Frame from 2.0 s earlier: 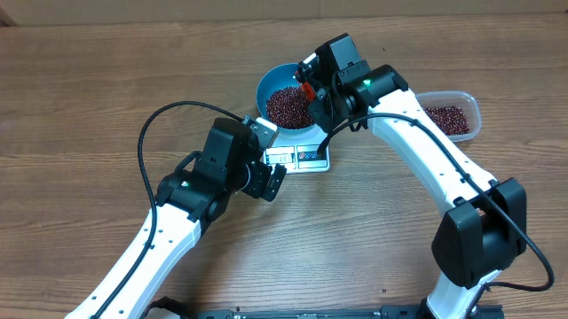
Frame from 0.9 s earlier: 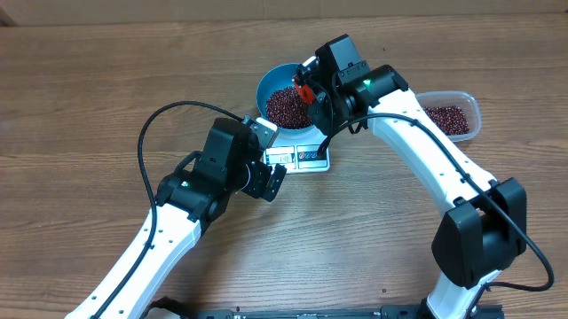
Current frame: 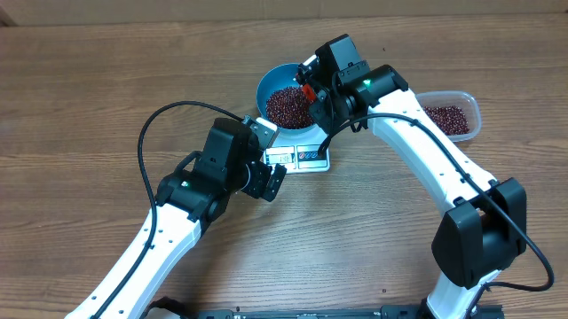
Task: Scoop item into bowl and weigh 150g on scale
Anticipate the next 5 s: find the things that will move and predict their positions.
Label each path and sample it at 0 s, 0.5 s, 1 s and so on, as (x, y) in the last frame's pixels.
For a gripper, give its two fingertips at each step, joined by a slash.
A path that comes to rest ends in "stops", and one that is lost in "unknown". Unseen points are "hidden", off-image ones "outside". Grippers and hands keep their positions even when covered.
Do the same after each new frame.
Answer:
red scoop with blue handle: (311, 93) (313, 92) (315, 91) (316, 81) (395, 85) (456, 92) (449, 106) (448, 108) (446, 111) (441, 118) (437, 119)
robot's right gripper: (324, 110)/(324, 110) (326, 106)/(326, 106) (328, 103)/(328, 103) (330, 101)/(330, 101) (420, 96)/(420, 96) (448, 122)/(448, 122) (445, 135)/(445, 135) (445, 134)/(445, 134) (443, 135)/(443, 135) (441, 143)/(441, 143) (437, 144)/(437, 144)

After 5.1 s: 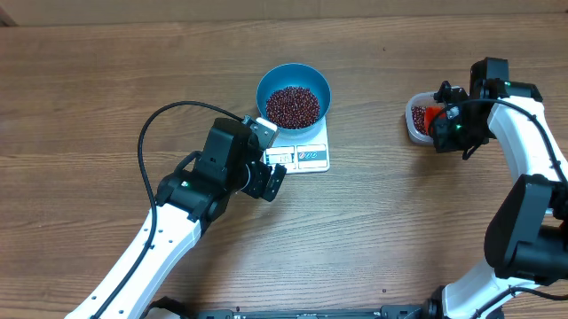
red scoop with blue handle: (436, 120) (433, 120) (427, 118) (442, 124) (444, 117) (445, 107) (417, 98) (388, 90) (353, 89) (319, 89) (320, 85)
robot's right gripper: (437, 145)/(437, 145) (433, 149)/(433, 149) (427, 150)/(427, 150) (438, 146)/(438, 146) (439, 139)/(439, 139) (440, 129)/(440, 129) (432, 123)/(432, 123) (381, 111)/(381, 111) (332, 112)/(332, 112) (326, 113)/(326, 113) (328, 108)/(328, 108)

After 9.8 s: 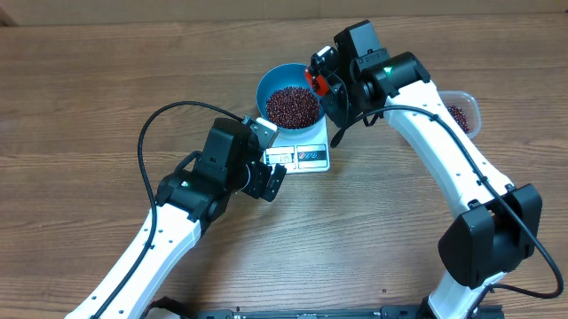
red scoop with blue handle: (319, 85) (315, 86) (310, 88) (310, 88) (310, 88) (352, 79) (414, 78) (469, 85) hidden hidden hidden
robot's right gripper: (333, 106)/(333, 106) (330, 106)/(330, 106) (321, 110)/(321, 110) (321, 110)/(321, 110) (321, 110)/(321, 110) (328, 108)/(328, 108) (432, 100)/(432, 100) (467, 123)/(467, 123) (467, 126)/(467, 126) (462, 123)/(462, 123) (404, 88)/(404, 88)

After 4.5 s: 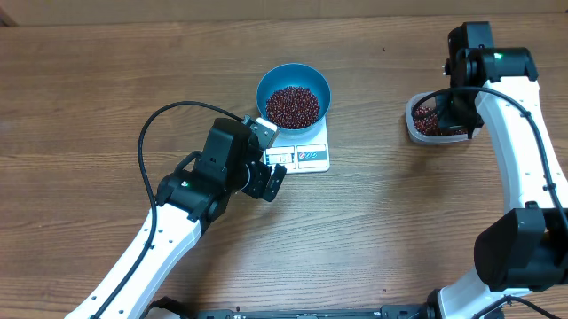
red scoop with blue handle: hidden hidden hidden (308, 86) (306, 97) (299, 98) (296, 96) (296, 95) (307, 92) (322, 85) (369, 75)
robot's right gripper: (462, 123)/(462, 123) (404, 88)/(404, 88) (325, 93)/(325, 93) (315, 112)/(315, 112) (314, 119)/(314, 119) (307, 118)/(307, 118) (308, 116)/(308, 116) (303, 123)/(303, 123) (313, 113)/(313, 113) (325, 106)/(325, 106) (370, 99)/(370, 99)

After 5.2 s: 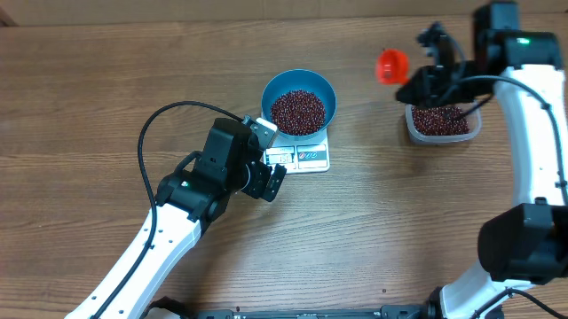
red scoop with blue handle: (397, 71) hidden hidden hidden (432, 121) (431, 126) stops
robot's right gripper: (400, 97)/(400, 97) (465, 114)/(465, 114) (467, 124)/(467, 124) (460, 119)/(460, 119) (440, 126)/(440, 126) (415, 129)/(444, 141) (415, 111)/(453, 127) (427, 120)/(469, 134) (440, 99)/(488, 110) (436, 123)/(488, 122) (413, 168)/(460, 163)

